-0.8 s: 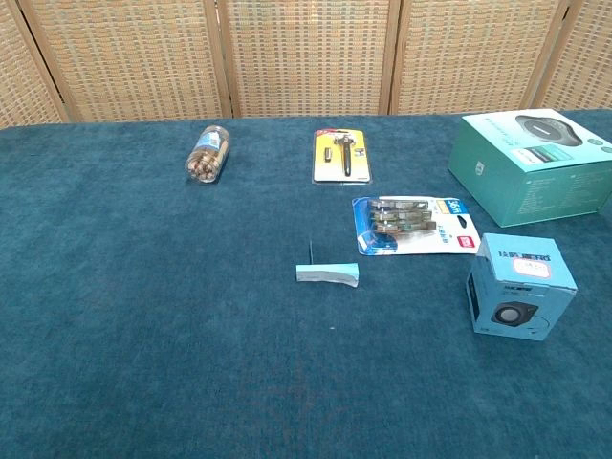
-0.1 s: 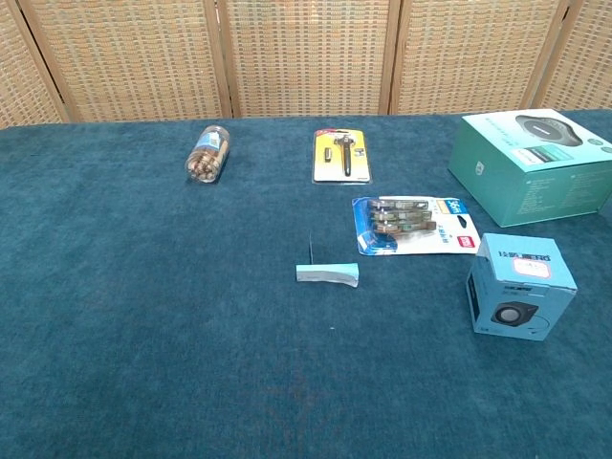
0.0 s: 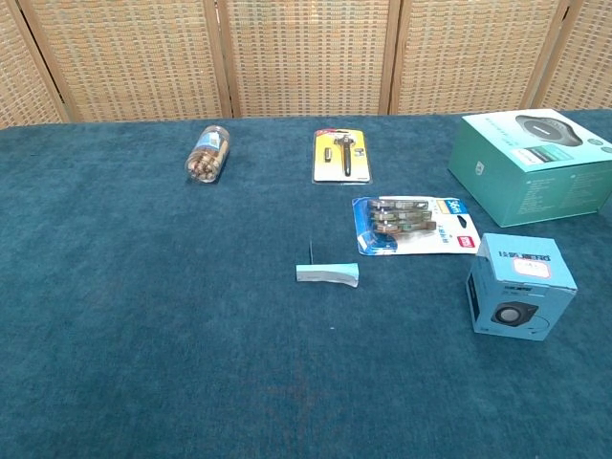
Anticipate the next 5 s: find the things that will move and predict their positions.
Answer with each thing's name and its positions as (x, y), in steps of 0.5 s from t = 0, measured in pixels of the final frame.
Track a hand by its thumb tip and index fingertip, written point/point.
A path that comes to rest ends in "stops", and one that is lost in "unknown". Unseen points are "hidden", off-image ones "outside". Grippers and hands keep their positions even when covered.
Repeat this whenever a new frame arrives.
light blue sticky note pad: (327, 273) (327, 273) (327, 273) (327, 273) (327, 273) (327, 273) (327, 273) (323, 265) (310, 242) (292, 221) (275, 215)
light blue sticky note sheet: (311, 251) (311, 251) (311, 251) (311, 251) (311, 251) (311, 251) (311, 251) (306, 243) (291, 220) (267, 198) (247, 189)
right hand: outside (610, 110)/(599, 21) (430, 193)/(391, 135) (363, 249)/(341, 206) (350, 261)/(341, 232) (332, 277)/(329, 251) (332, 276)/(330, 258) (328, 267)/(328, 256) (316, 244)/(317, 234) (300, 222)/(298, 211) (283, 216)/(281, 204)

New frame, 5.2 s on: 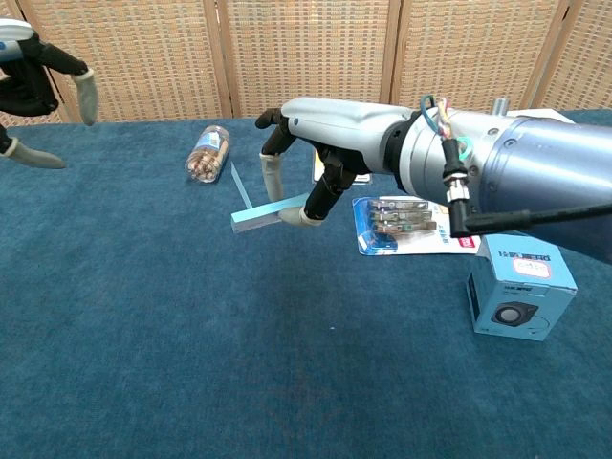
light blue sticky note pad: (272, 213) (260, 212) (245, 215) (239, 214) (241, 212) (245, 210) (248, 208) (261, 199) (307, 197) (320, 212) (321, 263)
light blue sticky note sheet: (242, 188) (232, 186) (215, 191) (211, 189) (214, 187) (217, 186) (220, 186) (223, 182) (201, 169) (156, 186) (148, 249)
left hand: (64, 165)/(90, 123) (142, 171)/(163, 142) (181, 182)/(201, 153) (195, 179)/(212, 155) (201, 180)/(213, 162) (206, 177)/(209, 168) (212, 173)/(209, 169) (206, 172)/(204, 167) (176, 163)/(176, 157) (134, 177)/(134, 173) (89, 218)/(154, 131)
right hand: (279, 214)/(276, 202) (269, 213)/(268, 201) (252, 216)/(251, 204) (247, 216)/(246, 203) (248, 213)/(247, 200) (252, 211)/(250, 199) (255, 209)/(253, 197) (269, 202)/(268, 189) (313, 199)/(310, 188) (326, 214)/(324, 203) (342, 237)/(305, 148)

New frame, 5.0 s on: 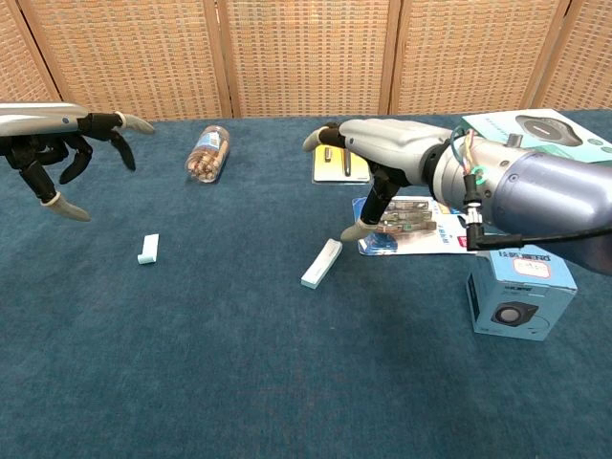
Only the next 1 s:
left hand: (89, 218)/(154, 131) (0, 167)/(34, 80) outside
right hand: (342, 237)/(305, 148) (414, 155)/(366, 44) outside

